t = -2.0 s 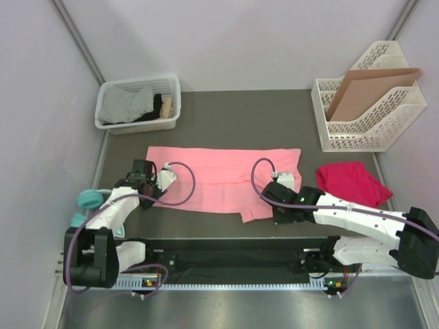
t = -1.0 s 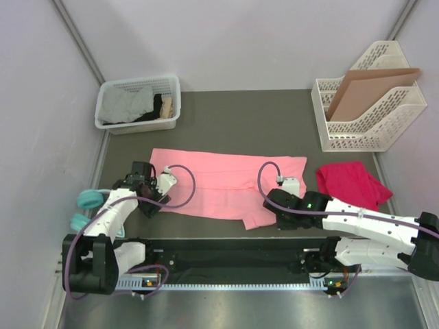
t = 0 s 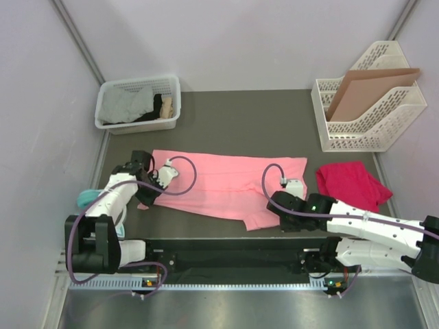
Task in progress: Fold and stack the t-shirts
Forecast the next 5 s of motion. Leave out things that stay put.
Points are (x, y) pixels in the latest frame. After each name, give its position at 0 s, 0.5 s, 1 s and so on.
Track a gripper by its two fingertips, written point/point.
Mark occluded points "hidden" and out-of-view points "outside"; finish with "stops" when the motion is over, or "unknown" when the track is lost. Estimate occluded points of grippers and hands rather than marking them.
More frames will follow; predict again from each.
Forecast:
robot's left gripper: (152, 204)/(152, 204) (149, 204)/(149, 204) (151, 187)/(151, 187) (148, 179)/(151, 182) (142, 152)/(145, 157) (168, 167)/(171, 173) (169, 176)/(172, 180) (166, 175)/(169, 179) (166, 175)/(169, 179) (154, 169)/(158, 173) (161, 174)/(165, 179)
robot's right gripper: (284, 225)/(284, 225) (284, 221)/(285, 221) (285, 206)/(285, 206) (283, 192)/(283, 192) (276, 180)/(291, 179) (271, 166)/(288, 164) (266, 203)/(280, 201) (253, 204)/(267, 197) (247, 194)/(259, 187) (256, 180)/(265, 174) (249, 159)/(259, 154)

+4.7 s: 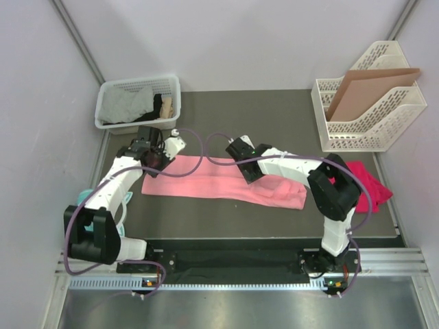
robot's left gripper: (154, 167)/(159, 171) (162, 182)/(166, 186) (164, 183)/(167, 188) (163, 183)/(166, 186) (163, 183)/(166, 186) (163, 183)/(166, 186) (161, 182)/(164, 186) (159, 182)/(163, 186) stops
robot's right gripper: (255, 177)/(264, 172) (250, 150)/(261, 145) (264, 173)/(273, 169) (261, 189)/(274, 180) (258, 194)/(270, 184) (264, 196)/(273, 186) (269, 189)/(271, 187) (272, 172)/(272, 171) (264, 170)/(276, 158) (282, 153)/(300, 144) (282, 161)/(301, 151)

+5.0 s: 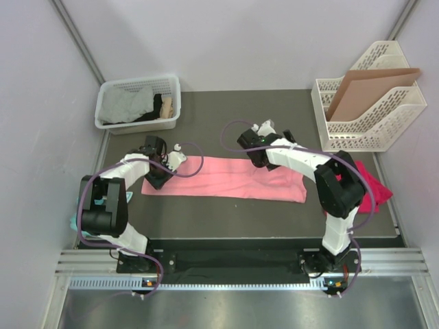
pink t-shirt: (226, 178) (226, 178) (226, 178) (226, 178) (226, 178) (226, 178) (228, 181) (230, 184) (230, 184) (231, 184) (235, 184)
robot's right gripper: (284, 161)/(303, 152) (280, 184)/(301, 184) (279, 189)/(298, 188) (281, 187)/(294, 188) (286, 189)/(294, 190) (291, 191)/(291, 191) (296, 202)/(296, 202) (286, 197)/(303, 201) (267, 181)/(285, 186) (278, 187)/(297, 194) (291, 187)/(309, 194)

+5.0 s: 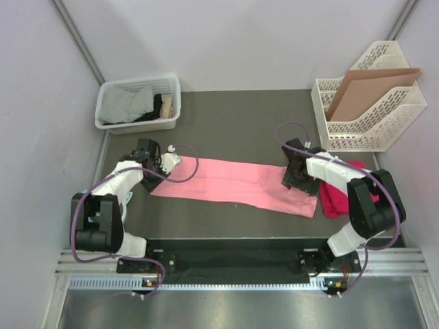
pink t-shirt: (236, 184) (236, 184) (236, 184) (236, 184) (236, 184) (236, 184) (236, 184) (225, 184) (213, 184) (226, 186) (231, 186)
robot's left gripper: (150, 184)/(154, 189) (143, 174)/(148, 177) (149, 177)/(154, 178) (152, 183)/(157, 184) (152, 176)/(159, 177) (163, 175)/(168, 176) (166, 179)/(166, 179) (150, 180)/(150, 180) (148, 170)/(148, 170) (178, 173)/(178, 173) (205, 181)/(205, 181)
robot's right gripper: (291, 187)/(310, 194) (283, 159)/(303, 167) (280, 177)/(300, 184) (277, 178)/(297, 185) (276, 179)/(295, 185) (276, 178)/(295, 185) (276, 178)/(295, 185) (278, 179)/(296, 186) (279, 182)/(297, 188) stops

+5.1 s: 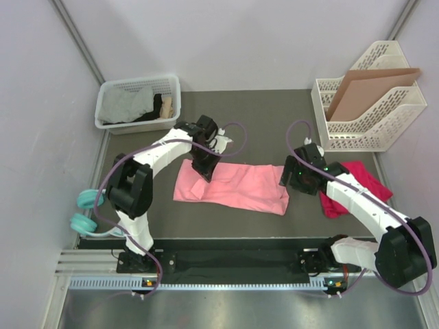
robot's left gripper: (210, 181)/(210, 181) (220, 178)/(220, 178) (220, 173)/(235, 185) (198, 161)/(213, 172) (199, 167)/(213, 178) (210, 170)/(222, 178) (222, 165)/(233, 173) (232, 158)/(242, 163) (153, 136)/(167, 137) (151, 150)/(166, 151) (151, 150)/(166, 151)
robot's right gripper: (281, 183)/(300, 189) (283, 186)/(302, 192) (283, 187)/(302, 193) (283, 187)/(302, 193) (284, 187)/(303, 193) (284, 188)/(303, 194) (284, 188)/(303, 195) (285, 185)/(304, 191) (222, 165)/(237, 168) (200, 182)/(214, 183) (217, 193)/(232, 195)

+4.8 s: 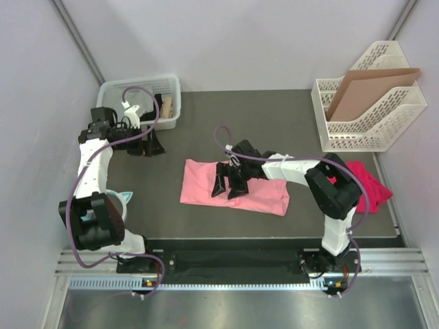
pink t-shirt: (235, 186) (235, 186) (235, 186) (235, 186) (235, 186) (235, 186) (225, 186) (201, 184) (200, 177) (210, 182) (217, 186)
robot's left gripper: (151, 150)/(166, 151) (151, 150)/(166, 151) (163, 171)/(176, 172) (182, 181)/(194, 182) (182, 180)/(194, 181) (191, 183)/(195, 184) (185, 184)/(185, 184) (157, 177)/(157, 177) (179, 163)/(179, 163) (203, 181)/(203, 181) (228, 187)/(228, 187)
robot's right gripper: (213, 195)/(228, 197) (206, 174)/(221, 176) (212, 173)/(225, 178) (218, 152)/(229, 158) (235, 163)/(246, 169) (249, 156)/(260, 162) (253, 157)/(263, 164) (258, 163)/(268, 170) (260, 168)/(269, 175) (265, 170)/(274, 177) (267, 174)/(276, 180)

